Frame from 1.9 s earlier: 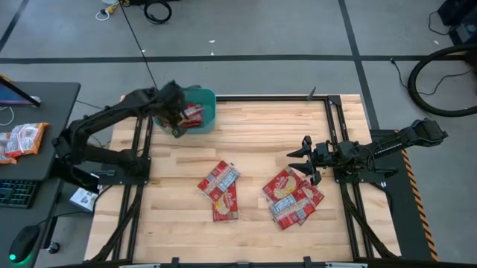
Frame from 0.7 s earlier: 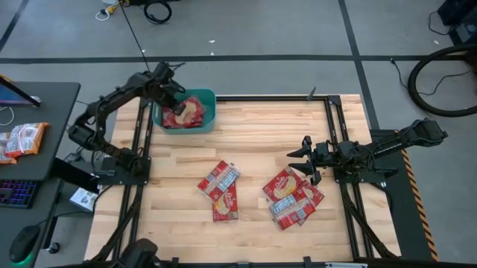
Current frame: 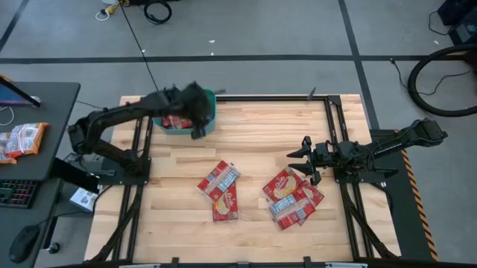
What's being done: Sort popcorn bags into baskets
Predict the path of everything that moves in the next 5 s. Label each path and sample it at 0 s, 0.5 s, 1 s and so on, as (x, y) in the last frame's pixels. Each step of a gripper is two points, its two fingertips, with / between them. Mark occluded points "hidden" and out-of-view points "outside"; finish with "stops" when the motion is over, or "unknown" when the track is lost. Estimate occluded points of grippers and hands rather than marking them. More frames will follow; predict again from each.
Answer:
red popcorn bag: (219, 181) (219, 181) (219, 181) (220, 180) (219, 178) (214, 166) (206, 133) (198, 122) (190, 112) (184, 104) (187, 106)
robot's left gripper: (207, 116)/(209, 123) (211, 164)/(211, 171) (208, 189)/(207, 201) (210, 185)/(207, 196) (209, 188)/(209, 188) (205, 169)/(205, 169) (197, 129)/(197, 129) (191, 103)/(191, 103) (186, 105)/(186, 105) (175, 109)/(175, 109) (182, 102)/(182, 102)

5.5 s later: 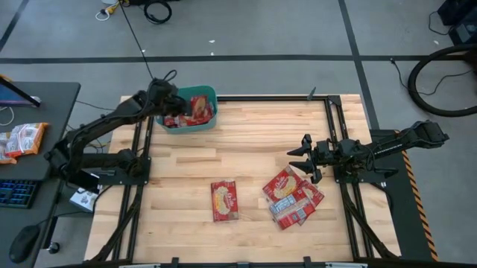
red popcorn bag: (224, 201) (224, 201) (224, 201) (224, 201) (224, 201) (224, 201) (224, 201) (224, 199) (222, 193) (207, 166) (189, 134)
robot's left gripper: (192, 108)/(192, 108) (174, 114)/(175, 115) (190, 116)/(193, 120) (208, 163)/(209, 169) (223, 200)/(222, 207) (230, 209)/(229, 222) (240, 212)/(238, 225) (235, 215)/(234, 219) (235, 206)/(235, 206) (209, 150)/(209, 150) (183, 108)/(183, 108)

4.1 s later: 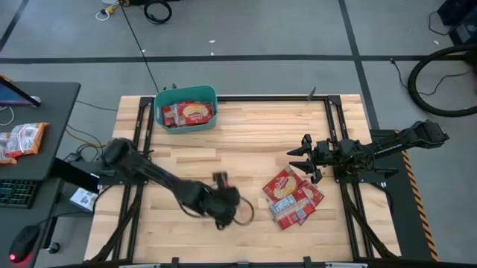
red popcorn bag: (222, 191) (203, 160) (185, 128) (176, 109) (181, 110) (188, 111) (191, 110) stops
robot's left gripper: (234, 197)/(234, 197) (201, 140)/(201, 140) (180, 103)/(180, 103) (175, 85)/(175, 85) (189, 91)/(190, 91) (200, 95)/(202, 96) (220, 106)/(224, 112) (222, 139)/(224, 145) (222, 154)/(223, 160) stops
robot's right gripper: (289, 162)/(287, 153) (289, 162)/(287, 154) (289, 163)/(287, 154) (289, 163)/(287, 154) (289, 164)/(287, 155) (289, 163)/(287, 154) (283, 168)/(282, 159) (279, 178)/(278, 169) (283, 200)/(282, 190) (294, 222)/(292, 211) (297, 228)/(295, 218)

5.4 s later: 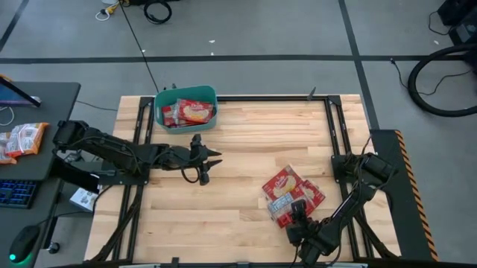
red popcorn bag: (291, 207) (278, 202) (266, 198) (250, 185) (238, 172) (235, 169) (234, 165) (232, 164) (230, 165) (223, 147) (211, 126)
robot's left gripper: (222, 154)/(223, 160) (223, 165)/(223, 171) (231, 176)/(229, 186) (224, 165)/(225, 177) (207, 155)/(209, 163) (209, 156)/(210, 168) (211, 164)/(210, 179) (219, 157)/(220, 171) (224, 164)/(224, 166) (222, 152)/(222, 153) (208, 116)/(209, 117)
robot's right gripper: (294, 223)/(293, 216) (292, 219)/(292, 219) (277, 205)/(277, 205) (254, 191)/(254, 190) (240, 167)/(240, 167) (238, 170)/(238, 170) (238, 164)/(238, 164) (235, 165)/(235, 164) (234, 166)/(234, 165) (249, 148)/(247, 142) (264, 160)/(263, 152)

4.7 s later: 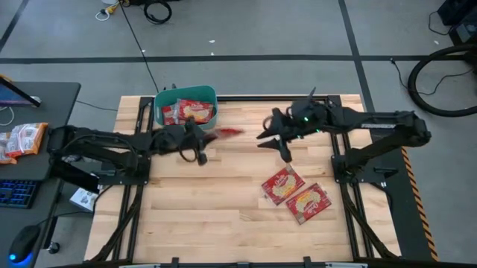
red popcorn bag: (220, 135) (205, 120) (191, 104) (189, 106) (193, 108) stops
red popcorn bag: (283, 185) (283, 185) (283, 185) (283, 185) (283, 185) (283, 185) (283, 185) (283, 185) (281, 182) (273, 182) (253, 171)
robot's left gripper: (218, 137)/(218, 139) (201, 109)/(202, 110) (187, 103)/(188, 104) (178, 101)/(185, 102) (182, 105)/(189, 108) (207, 144)/(207, 152) (208, 149)/(208, 158) (208, 148)/(208, 157) (208, 151)/(208, 160) (208, 156)/(208, 166) (207, 141)/(209, 151)
robot's right gripper: (258, 147)/(257, 140) (265, 168)/(264, 161) (266, 175)/(264, 168) (267, 178)/(265, 171) (267, 178)/(265, 171) (269, 194)/(268, 187) (287, 198)/(285, 191) (290, 197)/(286, 187) (288, 193)/(286, 190) (283, 191)/(283, 191) (258, 172)/(258, 172)

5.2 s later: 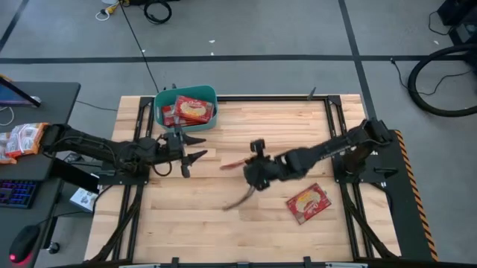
red popcorn bag: (241, 163) (236, 169) (236, 169) (236, 169) (234, 168) (226, 163) (217, 158) (200, 139) (189, 112) (191, 99) (195, 95)
robot's left gripper: (207, 140)/(209, 150) (196, 142)/(197, 152) (195, 154)/(196, 163) (196, 154)/(196, 163) (196, 157)/(195, 166) (196, 158)/(195, 168) (186, 152)/(185, 162) (176, 147)/(174, 157) stops
robot's right gripper: (246, 161)/(246, 161) (232, 148)/(232, 147) (235, 172)/(234, 164) (230, 186)/(228, 174) (237, 181)/(235, 170) (237, 177)/(237, 176) (224, 169)/(224, 169) (202, 146)/(202, 146) (194, 116)/(194, 116) (201, 93)/(201, 93) (204, 91)/(204, 91)

